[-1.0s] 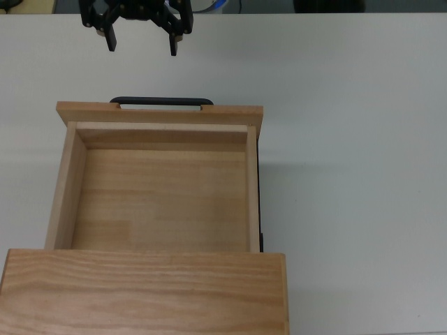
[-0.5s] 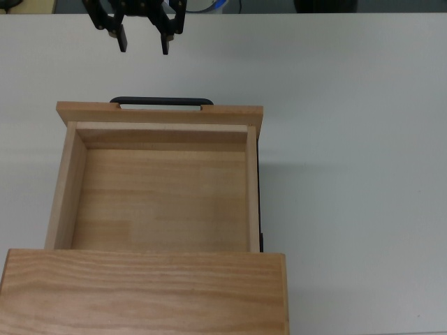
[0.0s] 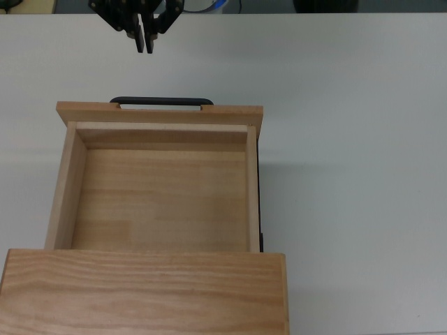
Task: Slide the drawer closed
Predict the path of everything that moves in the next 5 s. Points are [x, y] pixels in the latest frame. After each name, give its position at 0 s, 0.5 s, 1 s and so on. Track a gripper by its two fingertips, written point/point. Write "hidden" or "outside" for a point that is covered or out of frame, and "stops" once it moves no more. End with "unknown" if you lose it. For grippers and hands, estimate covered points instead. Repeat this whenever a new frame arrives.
wooden drawer with black handle: [159, 186] [159, 186] [159, 186] [159, 195] [156, 224] [154, 263] [150, 301] [149, 324] [148, 328] stops
gripper: [142, 50]/[151, 50] [148, 57]/[149, 57] [149, 84]/[149, 84] [150, 119]/[150, 119] [146, 154]/[146, 154] [146, 192]/[146, 192] [147, 223]/[147, 223] [150, 242]/[151, 242] [149, 242]/[149, 242] [147, 152]/[147, 152] [163, 65]/[163, 65]

